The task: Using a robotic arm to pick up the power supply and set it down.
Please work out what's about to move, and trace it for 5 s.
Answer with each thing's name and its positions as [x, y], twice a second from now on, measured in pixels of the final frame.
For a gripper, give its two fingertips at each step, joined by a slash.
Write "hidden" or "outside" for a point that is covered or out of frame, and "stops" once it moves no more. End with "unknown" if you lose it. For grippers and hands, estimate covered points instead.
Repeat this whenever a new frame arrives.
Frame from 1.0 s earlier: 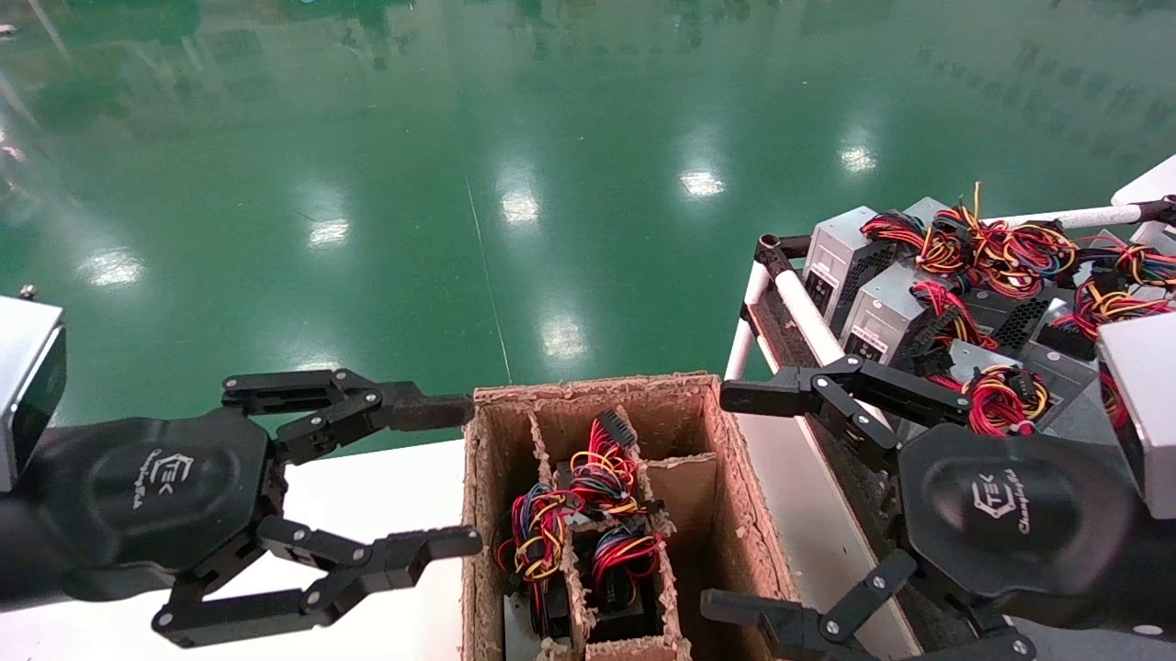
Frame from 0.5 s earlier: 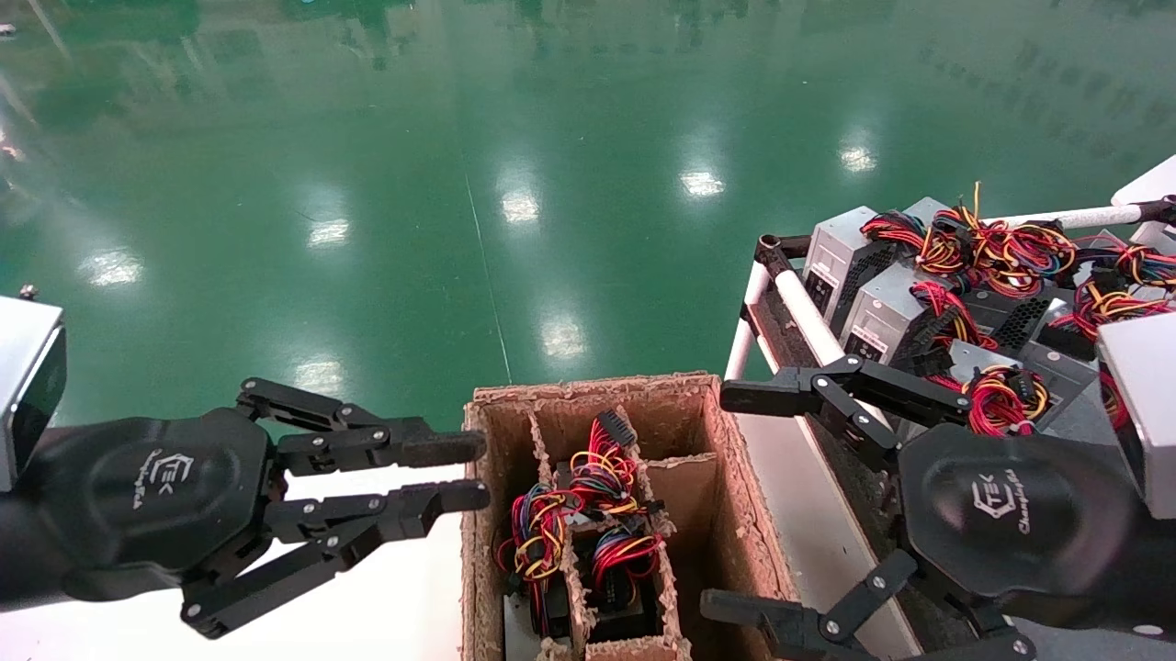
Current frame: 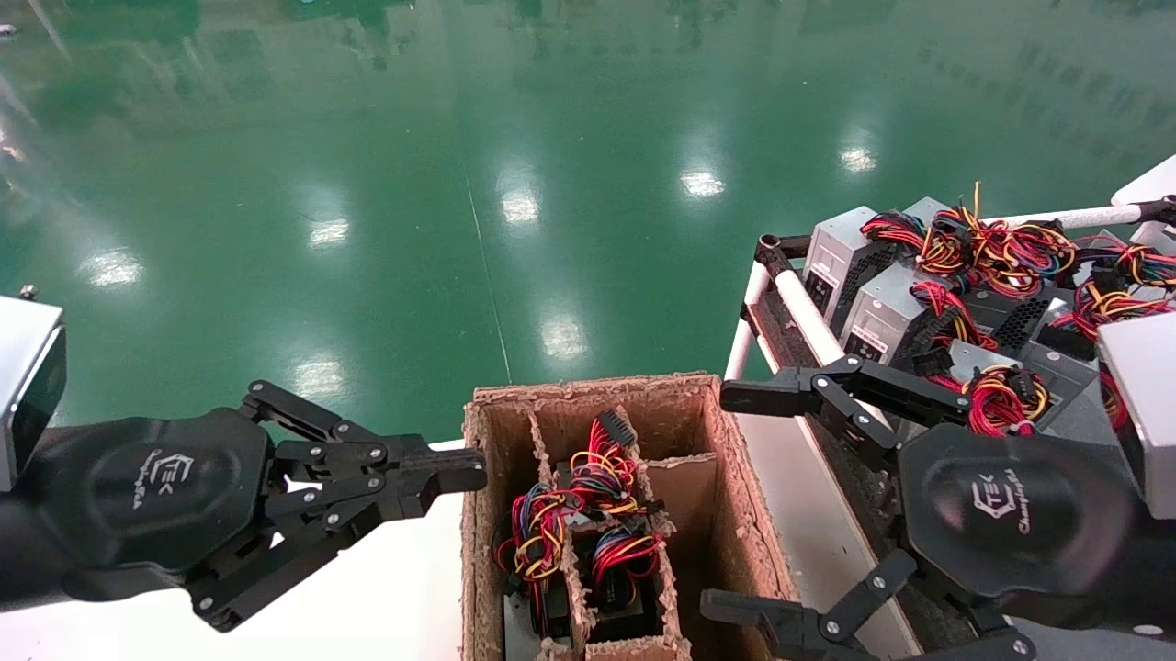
grey power supply with coloured cables: [601, 488] [601, 488] [601, 488] [601, 488] [600, 487] [600, 485] [599, 483] [602, 455] [614, 382] [849, 143] hidden
robot's left gripper: [487, 480]/[487, 464] [487, 483]/[487, 461] [482, 515]/[481, 434] [461, 562]/[464, 400] [447, 585]/[452, 387] stops
robot's right gripper: [709, 601]/[719, 434] [709, 595]/[720, 432] [683, 545]/[706, 431] [632, 520]/[659, 441] [612, 507]/[635, 442] [601, 497]/[614, 459] [600, 479]/[604, 467] [597, 422]/[601, 413] [640, 249]/[645, 241] outside outside

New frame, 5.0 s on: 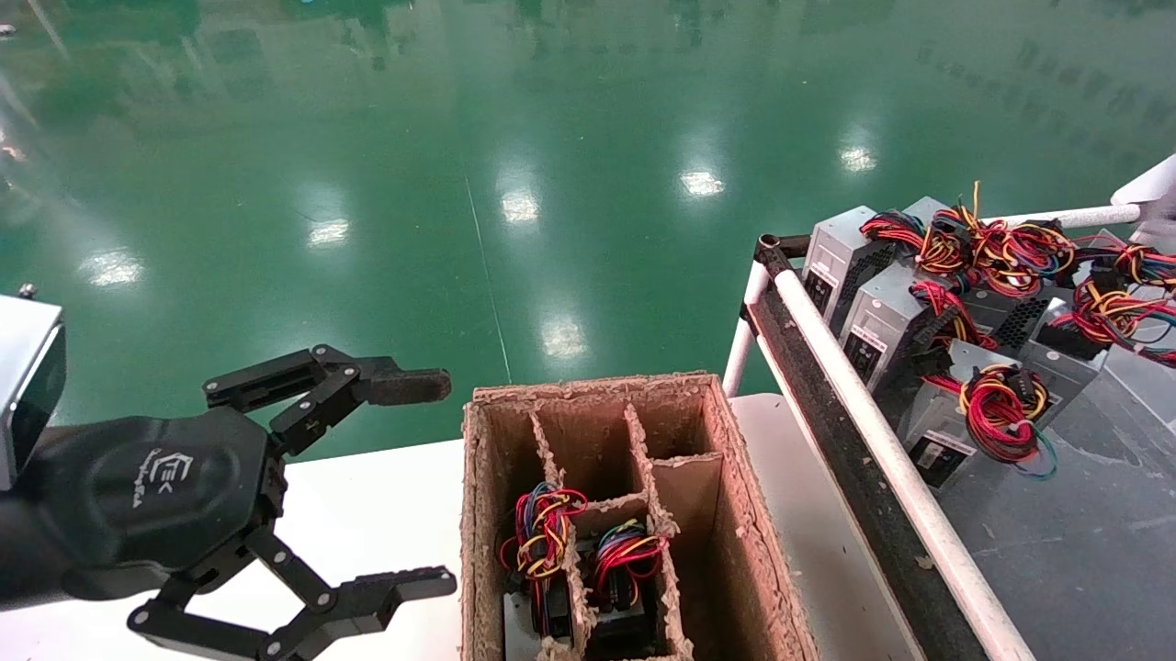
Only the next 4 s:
robot's right gripper: outside outside outside outside outside outside outside [1081, 259]/[1144, 229] [923, 323]/[970, 265]

